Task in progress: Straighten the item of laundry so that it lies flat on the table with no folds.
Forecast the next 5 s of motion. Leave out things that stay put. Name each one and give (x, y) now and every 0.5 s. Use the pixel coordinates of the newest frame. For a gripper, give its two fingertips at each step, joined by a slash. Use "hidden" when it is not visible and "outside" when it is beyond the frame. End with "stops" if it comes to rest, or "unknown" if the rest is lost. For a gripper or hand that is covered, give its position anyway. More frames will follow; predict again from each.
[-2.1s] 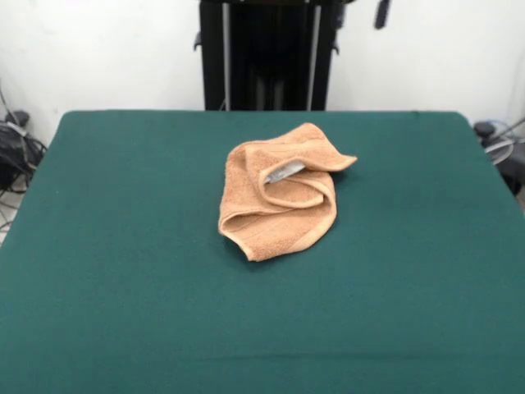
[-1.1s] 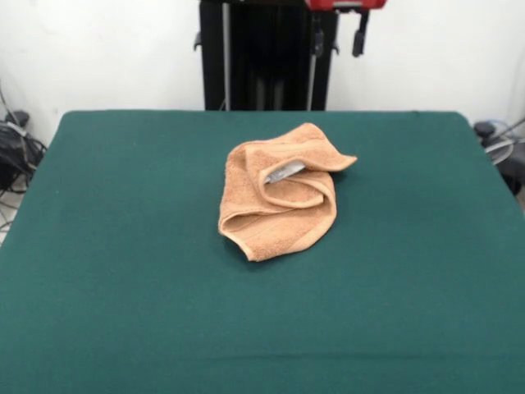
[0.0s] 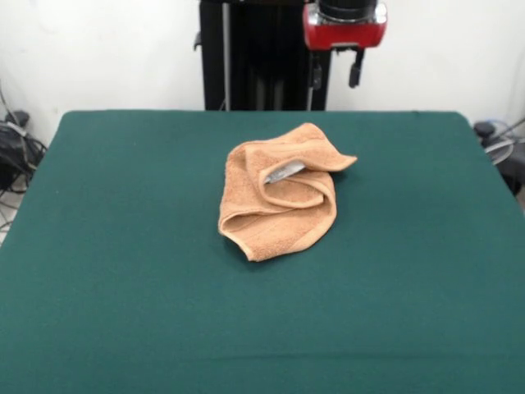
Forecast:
gripper: (352, 85)/(324, 87) (359, 90)/(331, 92) (359, 107)/(330, 109) (355, 125)/(326, 128) (354, 127)/(325, 130) (355, 127)/(326, 130) (355, 131)/(328, 134) (354, 140)/(327, 143) (354, 142)/(326, 145) (358, 145)/(332, 148) (361, 146)/(335, 151)

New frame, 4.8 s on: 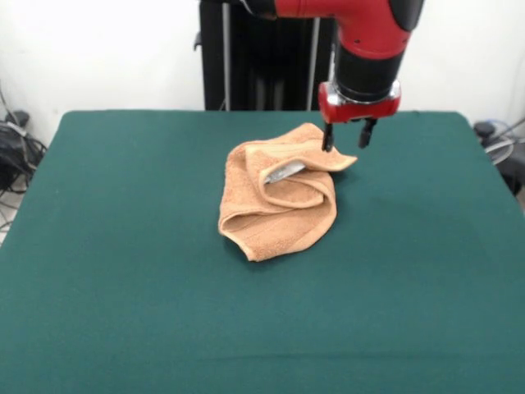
gripper: (361, 146)/(335, 150) (361, 146)/(335, 151) (360, 148)/(335, 152) (362, 158)/(337, 163) (362, 163)/(336, 168) (360, 163)/(334, 167) (352, 136)/(327, 139) (344, 118)/(320, 121) (334, 144)/(312, 146) (334, 143)/(312, 145) (315, 144)/(314, 144)

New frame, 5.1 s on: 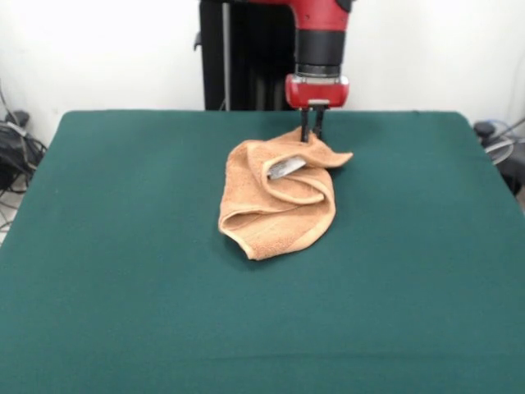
orange towel: (280, 191) (283, 180) (288, 140) (296, 105) (302, 92) (304, 84) (313, 81) (324, 89) (336, 102) (354, 116) (359, 138)
gripper: (315, 144)/(314, 144) (315, 142)/(315, 142) (317, 81)/(316, 81) (324, 31)/(323, 31) (335, 8)/(334, 8) outside outside outside outside (376, 10)/(375, 10) (379, 43)/(378, 43)

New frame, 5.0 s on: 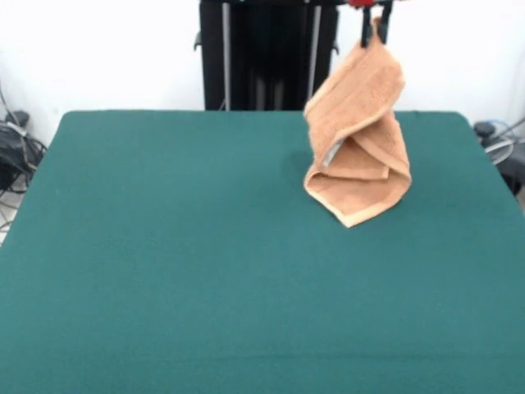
orange towel: (359, 137) (360, 148) (359, 151) (356, 152) (348, 154) (345, 157) (341, 158) (340, 165) (340, 167) (328, 177) (313, 190)
gripper: (378, 47)/(377, 48) (377, 68)/(376, 68) (378, 75)/(377, 75) (375, 78)/(374, 78) (361, 85)/(360, 85) (353, 93)/(352, 93) (351, 95)/(350, 95) (351, 109)/(350, 109) (351, 109)/(350, 109) (366, 107)/(335, 111) (368, 104)/(334, 109)

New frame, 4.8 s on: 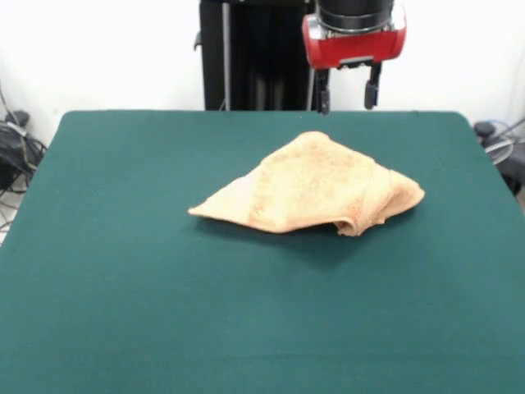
gripper: (368, 106)/(334, 112) (369, 98)/(334, 103) (375, 79)/(343, 82) (370, 50)/(341, 51) (364, 55)/(336, 55) (367, 63)/(340, 63) (369, 85)/(343, 86) (380, 83)/(354, 85) (390, 85)/(364, 87) (395, 105)/(368, 107) (402, 119)/(376, 123)

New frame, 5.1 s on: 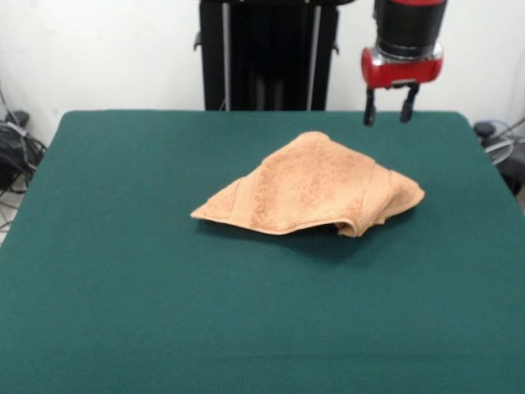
gripper: (402, 120)/(376, 123) (410, 124)/(384, 128) (413, 130)/(385, 134) (423, 144)/(395, 148) (420, 153)/(393, 158) (410, 160)/(384, 165) (395, 169)/(371, 174) (393, 171)/(369, 176) (390, 171)/(372, 175) (381, 173)/(381, 173) (368, 144)/(368, 144)

